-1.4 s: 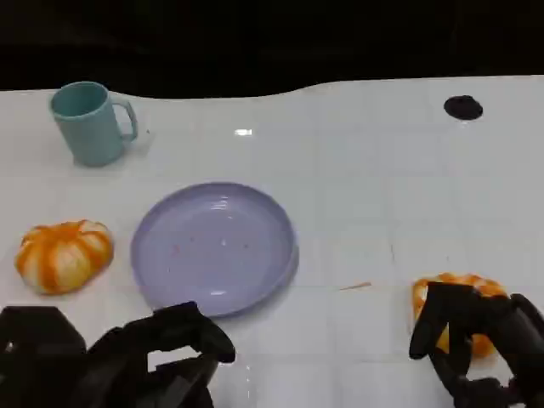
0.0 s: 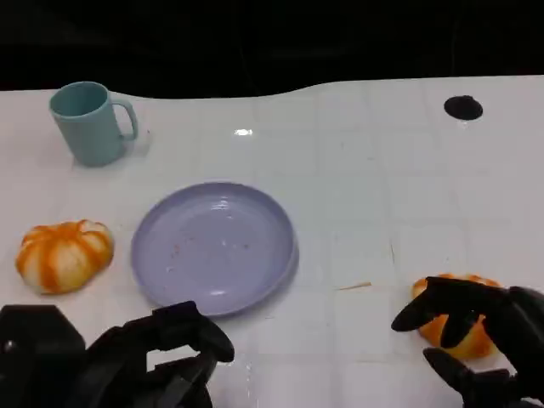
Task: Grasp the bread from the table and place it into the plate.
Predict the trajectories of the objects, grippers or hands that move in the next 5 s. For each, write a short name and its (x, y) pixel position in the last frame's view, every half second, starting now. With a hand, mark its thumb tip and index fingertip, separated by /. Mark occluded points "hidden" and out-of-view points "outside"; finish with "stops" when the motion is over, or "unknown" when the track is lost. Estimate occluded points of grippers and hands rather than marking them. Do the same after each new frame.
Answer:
orange striped bread roll: (459, 315) (459, 315) (459, 315) (459, 315) (453, 309) (447, 295) (398, 269) (348, 242) (297, 220) (259, 215) (240, 237)
hand on the left: (212, 359)/(230, 360) (211, 359)/(229, 360) (210, 359)/(228, 360) (216, 354)/(232, 359) (219, 355)/(236, 359) (221, 354)/(238, 357) (223, 355)/(241, 359) (226, 357)/(243, 361) (230, 359)/(248, 363) (234, 359)/(253, 364) (236, 360)/(254, 365)
hand on the right: (425, 351)/(394, 327) (447, 363)/(405, 304) (468, 376)/(416, 280) (470, 370)/(425, 290) (447, 353)/(410, 283) (430, 324)/(411, 271) (379, 302)/(363, 253) (328, 280)/(316, 235) (276, 262)/(267, 219) (243, 255)/(226, 205) (232, 256)/(207, 199)

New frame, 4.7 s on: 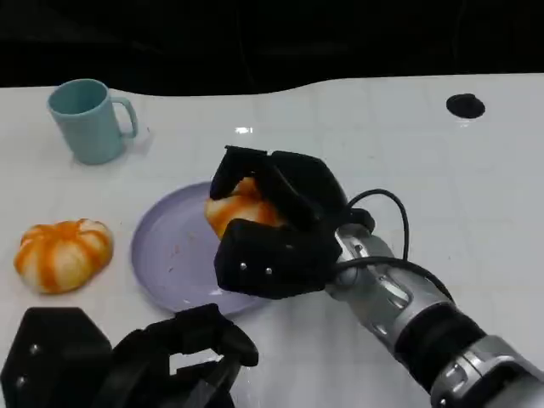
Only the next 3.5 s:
orange striped bread roll: (249, 213) (235, 253) stops
hand on the left: (235, 359)/(254, 364) (236, 360)/(254, 365) (234, 359)/(252, 364) (231, 356)/(250, 361) (228, 353)/(246, 357) (226, 352)/(243, 355) (223, 351)/(241, 354) (221, 351)/(239, 354)
hand on the right: (235, 251)/(213, 197) (230, 259)/(202, 201) (239, 255)/(205, 194) (263, 265)/(232, 215) (299, 284)/(276, 255) (342, 304)/(321, 291) (390, 325)/(368, 325) (439, 346)/(414, 358)

